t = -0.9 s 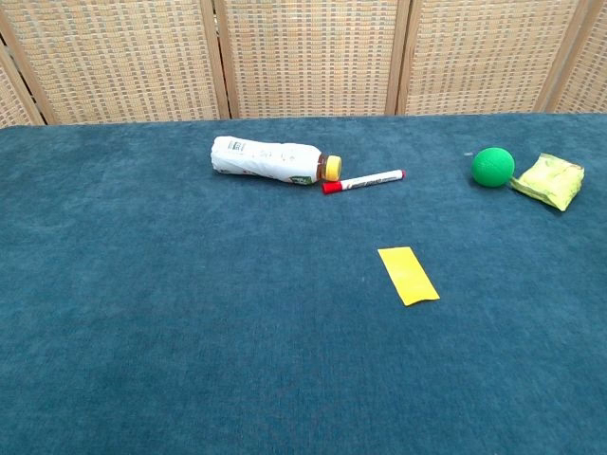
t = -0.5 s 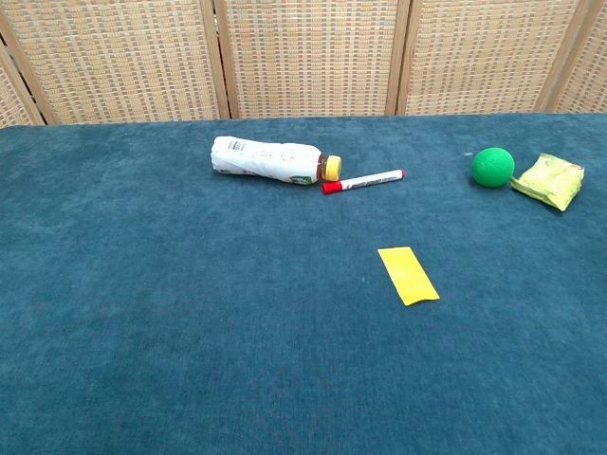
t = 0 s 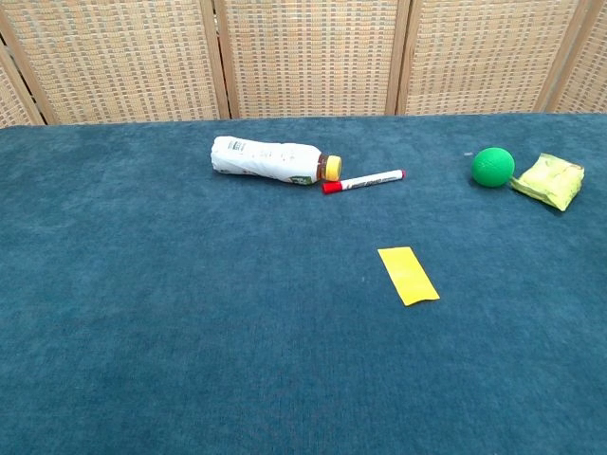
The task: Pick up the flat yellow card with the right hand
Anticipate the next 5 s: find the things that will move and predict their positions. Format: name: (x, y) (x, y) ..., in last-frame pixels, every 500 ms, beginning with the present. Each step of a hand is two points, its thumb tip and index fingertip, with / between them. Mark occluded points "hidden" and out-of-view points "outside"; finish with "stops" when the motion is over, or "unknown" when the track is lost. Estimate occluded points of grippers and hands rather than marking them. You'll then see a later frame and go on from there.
five-fingered robot hand: outside outside (513, 303)/(459, 173) (449, 303)/(411, 182) (421, 302)/(391, 196) (417, 307)/(389, 208) (412, 301)/(386, 215) (406, 268)/(379, 200) (408, 264)/(379, 186) (406, 305)/(377, 209) (393, 307)/(368, 212)

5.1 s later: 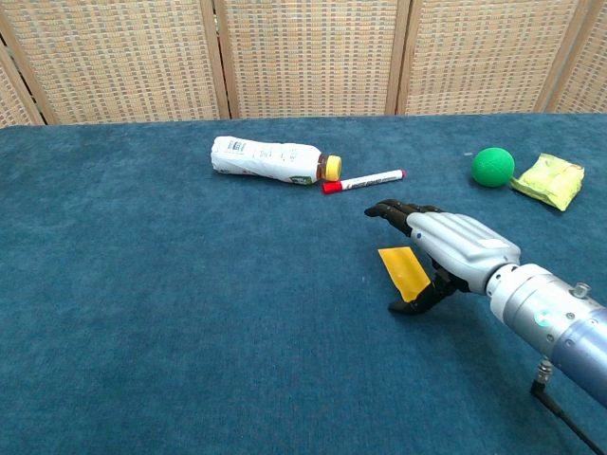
flat yellow card: (406, 273) (404, 267) (404, 267) (404, 267) (404, 266) (404, 265) (401, 258) (390, 236) (360, 197) (381, 179) (477, 237)
five-fingered robot hand: (391, 307)/(366, 212) (396, 281)/(374, 227) (408, 289)/(387, 248) (411, 289)/(399, 264) (412, 286)/(411, 275) (408, 283)/(409, 275) (403, 267)/(402, 257) (385, 237)/(385, 229) (359, 197)/(358, 189) (391, 169)/(393, 161) (505, 224)/(507, 214)

